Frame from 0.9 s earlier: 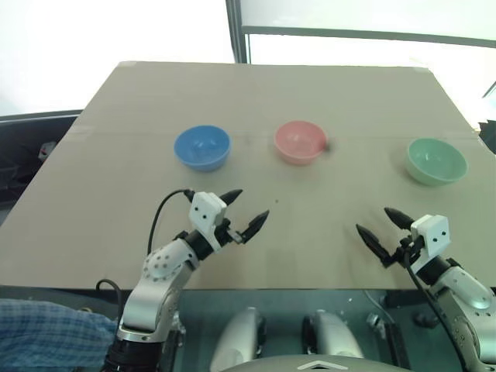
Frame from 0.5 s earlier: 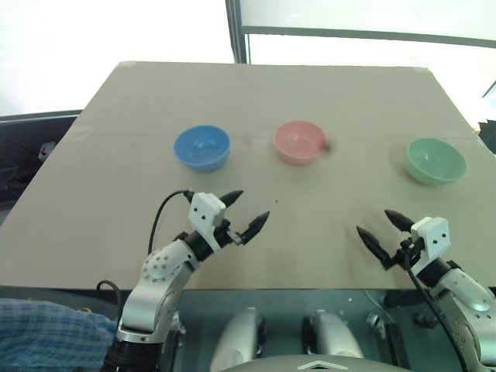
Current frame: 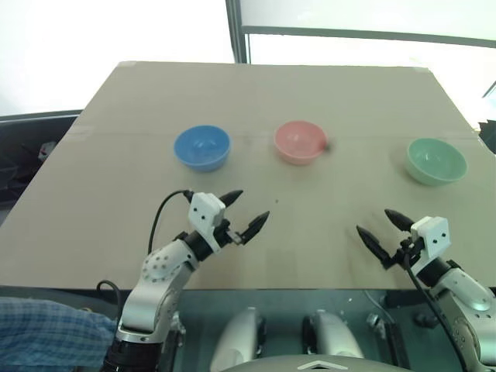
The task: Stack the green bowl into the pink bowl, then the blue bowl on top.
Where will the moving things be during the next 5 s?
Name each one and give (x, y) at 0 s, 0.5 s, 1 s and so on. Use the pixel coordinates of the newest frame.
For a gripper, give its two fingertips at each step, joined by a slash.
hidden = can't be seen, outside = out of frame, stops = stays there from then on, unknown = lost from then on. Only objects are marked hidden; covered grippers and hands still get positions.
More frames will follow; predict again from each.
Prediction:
pink bowl: (300, 143) (300, 143) (297, 142) (295, 141) (293, 139) (292, 154) (292, 169) (294, 181) stops
green bowl: (436, 161) (436, 161) (436, 161) (436, 161) (436, 161) (436, 161) (436, 161) (436, 161) (436, 161) (436, 161) (446, 156)
left gripper: (243, 191)/(270, 211) (240, 180)/(267, 201) (226, 183)/(255, 201) (211, 185)/(242, 201) (200, 188)/(233, 201) (209, 185)/(240, 200) (219, 181)/(248, 200) (230, 177)/(258, 198) (262, 172)/(285, 199) (291, 171)/(310, 203) (290, 173)/(308, 204)
right gripper: (384, 209)/(357, 226) (364, 182)/(339, 204) (337, 170)/(318, 189) (309, 158)/(298, 174) (288, 148)/(281, 161) (288, 160)/(282, 182) (289, 172)/(282, 203) (306, 173)/(295, 209) (372, 165)/(360, 188) (420, 167)/(412, 180) (422, 161)/(415, 171)

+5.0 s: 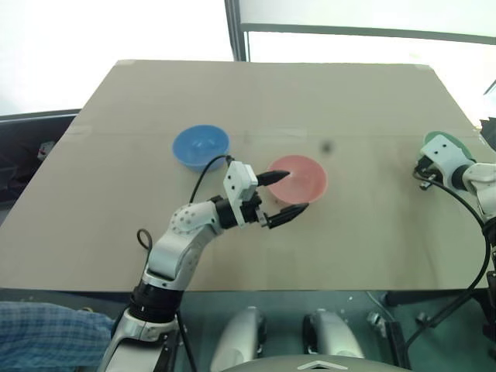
green bowl: (446, 156) (362, 138) (312, 156) (297, 178) stops
blue bowl: (201, 148) (201, 148) (201, 148) (201, 148) (201, 148) (201, 148) (195, 147) (188, 147) (234, 157) (281, 166) (299, 170)
left gripper: (290, 173)/(308, 204) (260, 176)/(283, 201) (229, 182)/(255, 203) (224, 179)/(251, 200) (215, 161)/(242, 179) (205, 151)/(233, 168) (201, 155)/(217, 167) (198, 154)/(211, 165) (242, 160)/(247, 177) (285, 165)/(284, 189) (299, 159)/(298, 186)
right gripper: (422, 161)/(415, 171) (352, 152)/(340, 164) (309, 167)/(298, 185) (306, 162)/(298, 199) (371, 152)/(353, 182) (427, 144)/(400, 167) (432, 145)/(403, 169) (428, 145)/(401, 171) (426, 149)/(399, 176) (423, 153)/(397, 181) (422, 156)/(396, 184)

